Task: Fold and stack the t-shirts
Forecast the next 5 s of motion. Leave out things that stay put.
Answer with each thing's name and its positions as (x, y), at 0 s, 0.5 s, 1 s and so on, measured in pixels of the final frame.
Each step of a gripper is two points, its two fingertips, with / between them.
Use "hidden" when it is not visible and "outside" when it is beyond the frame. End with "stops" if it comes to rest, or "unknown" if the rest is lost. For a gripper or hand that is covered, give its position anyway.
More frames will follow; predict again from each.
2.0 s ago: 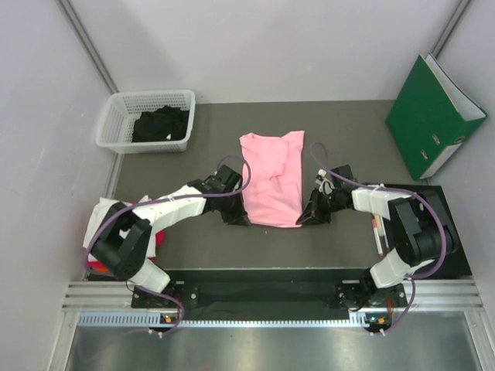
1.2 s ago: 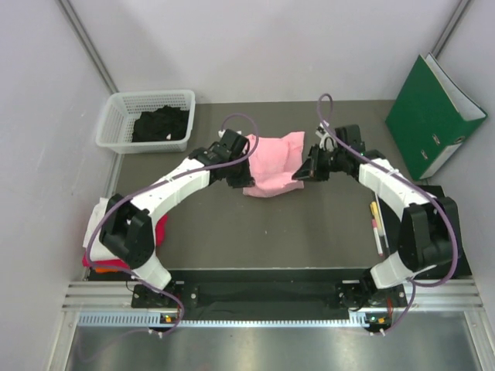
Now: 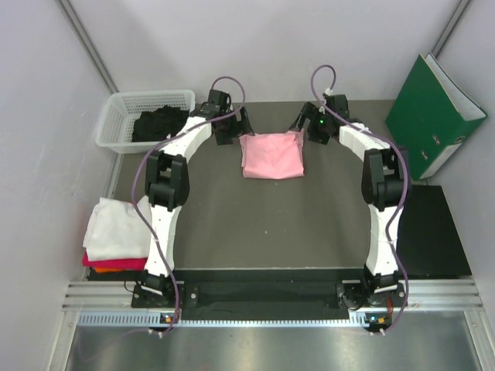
stack of folded white, red and orange t-shirts: (122, 233) (122, 233) (122, 233) (122, 233) (122, 233) (122, 233) (137, 223) (169, 202) (178, 196) stops
robot's left gripper: (234, 142)/(254, 135) (226, 161)/(246, 153) (172, 178)/(199, 177) (162, 212)/(184, 218) (146, 219)/(166, 228) (138, 225)/(152, 230) (154, 224)/(158, 225) (199, 192)/(203, 192) (211, 182)/(234, 181) (233, 170)/(256, 164) (237, 167)/(257, 157)
robot's right gripper: (290, 129)/(308, 138) (290, 139)/(310, 147) (256, 173)/(279, 170) (276, 191)/(300, 188) (290, 188)/(315, 187) (302, 178)/(325, 181) (301, 177)/(323, 181) (301, 177)/(323, 181) (304, 181)/(325, 186) (304, 182)/(326, 186) (307, 187)/(329, 192)

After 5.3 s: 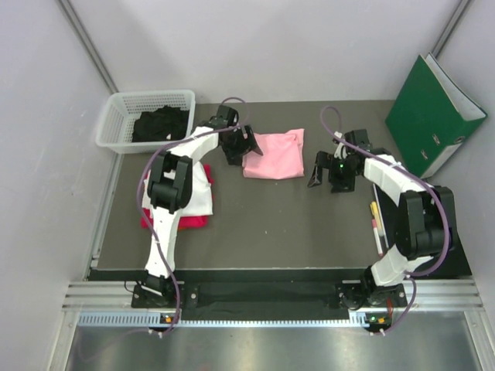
pink t-shirt: (272, 155) (271, 158) (237, 165) (213, 176) (190, 187) (181, 192) stops
robot's left gripper: (246, 164)/(262, 155) (252, 165)/(252, 165) (225, 157)/(225, 157) (200, 169)/(201, 169) (172, 186)/(172, 186) (158, 192)/(159, 192) (156, 195)/(156, 195) (130, 193)/(154, 177) (186, 177)/(186, 177) (206, 182)/(206, 182) (211, 179)/(211, 179)
robot's right gripper: (310, 186)/(332, 191) (314, 184)/(335, 190) (311, 188)/(333, 194) (309, 189)/(330, 196) (309, 188)/(329, 195) (308, 189)/(328, 196) (308, 190)/(328, 197) (287, 183)/(309, 182) (279, 187)/(302, 185) (282, 194)/(305, 192) (284, 194)/(307, 192)

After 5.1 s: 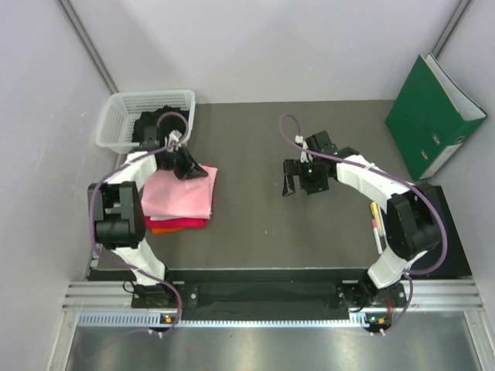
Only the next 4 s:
pink t-shirt: (178, 192) (178, 192) (177, 193) (164, 196) (138, 202) (125, 206) stops
stack of folded white, red and orange t-shirts: (177, 197) (177, 197) (176, 198) (164, 201) (138, 207) (126, 210) stops
robot's left gripper: (208, 174)/(208, 174) (217, 178)/(217, 178) (209, 197)/(209, 197) (202, 200)/(202, 200) (165, 210)/(165, 210) (153, 213)/(153, 213) (156, 202)/(157, 202) (174, 161)/(199, 155) (188, 160)/(212, 156)
robot's right gripper: (284, 195)/(307, 193) (284, 195)/(307, 193) (285, 197)/(308, 195) (285, 197)/(308, 196) (285, 198)/(308, 197) (285, 198)/(308, 196) (285, 198)/(308, 196) (283, 188)/(307, 186) (303, 171)/(329, 171)

